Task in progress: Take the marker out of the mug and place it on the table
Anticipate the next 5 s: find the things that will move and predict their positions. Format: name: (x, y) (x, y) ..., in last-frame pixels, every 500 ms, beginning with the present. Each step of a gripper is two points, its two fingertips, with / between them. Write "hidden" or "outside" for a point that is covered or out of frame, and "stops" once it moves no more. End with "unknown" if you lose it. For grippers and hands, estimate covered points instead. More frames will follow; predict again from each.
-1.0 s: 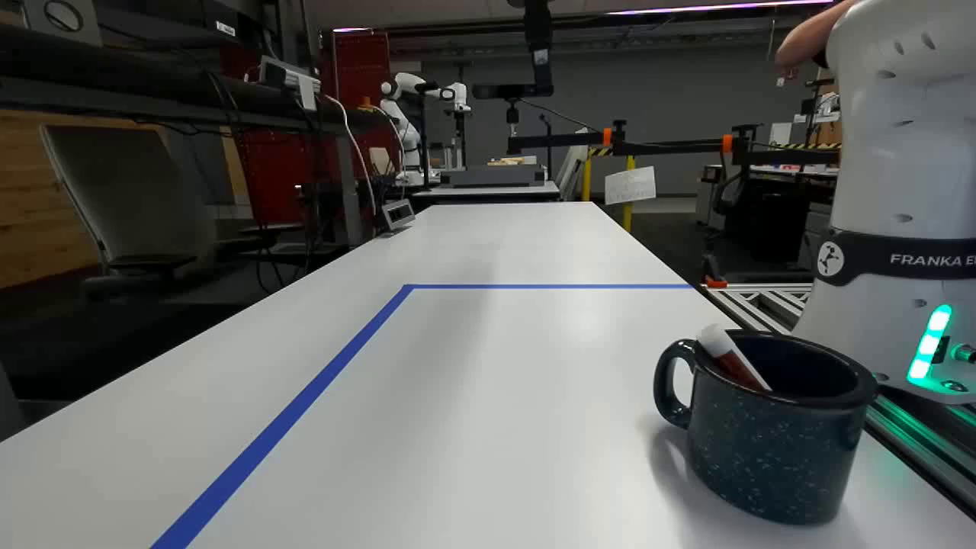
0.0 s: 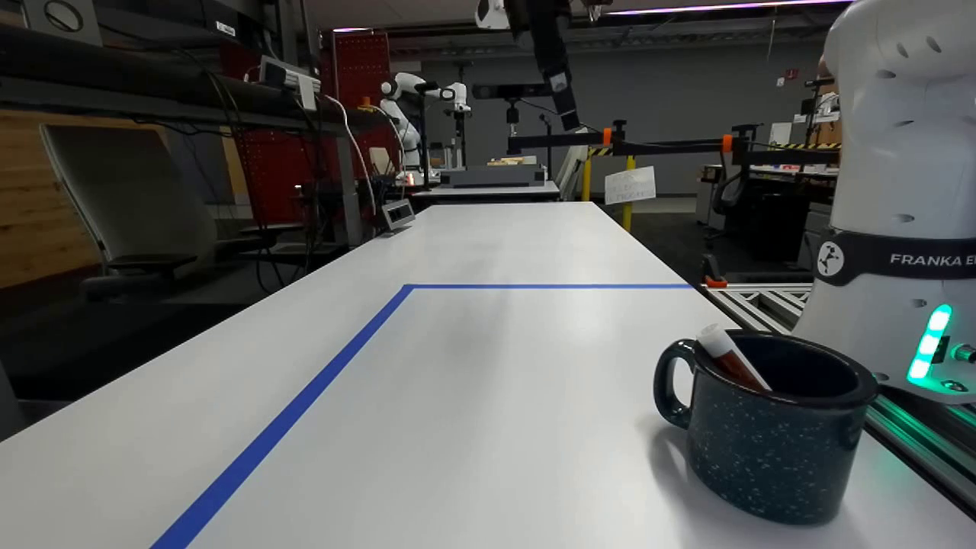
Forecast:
red Expo marker: (759, 396) (759, 396) (759, 396) (759, 396) (759, 396) (759, 396) (759, 396) (759, 396) (760, 397) (765, 392) (772, 380)
gripper: (573, 130)/(569, 115) (609, 164)/(589, 143) (654, 196)/(622, 175) (687, 234)/(655, 223) (699, 269)/(664, 267) (712, 294)/(685, 303) (723, 306)/(706, 321) (727, 319)/(718, 330) (728, 322)/(722, 331) (733, 329)/(729, 336) (740, 323)/(737, 328)

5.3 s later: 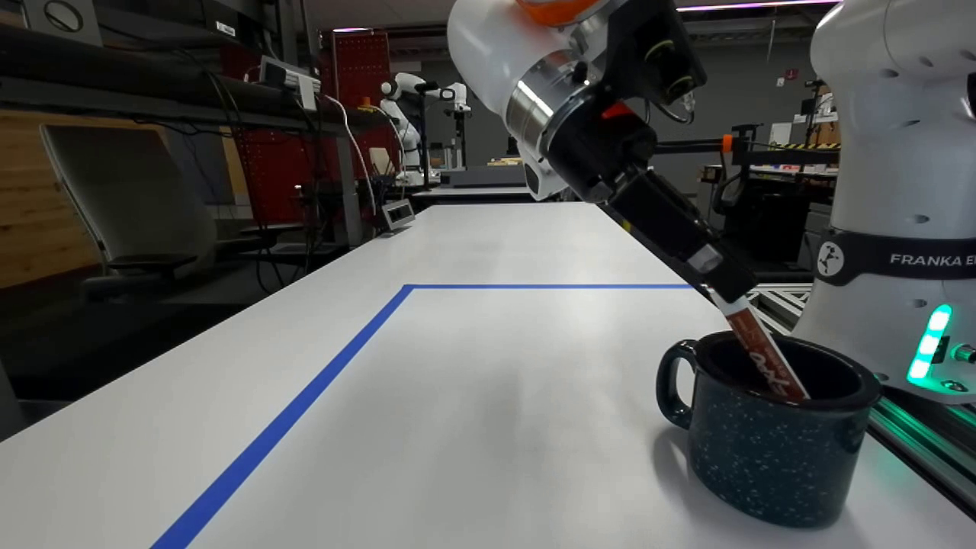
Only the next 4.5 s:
red Expo marker: (776, 374) (699, 259) (547, 252) (515, 329) (502, 375) (495, 397) (478, 405) (455, 411) stops
gripper: (748, 294)/(747, 296) (681, 188)/(672, 182) (560, 201)/(542, 193) (527, 277)/(508, 271) (512, 344)/(495, 341) (495, 365)/(474, 363) (533, 321)/(489, 319) (572, 261)/(560, 265) (535, 207)/(545, 210) (514, 186)/(530, 186)

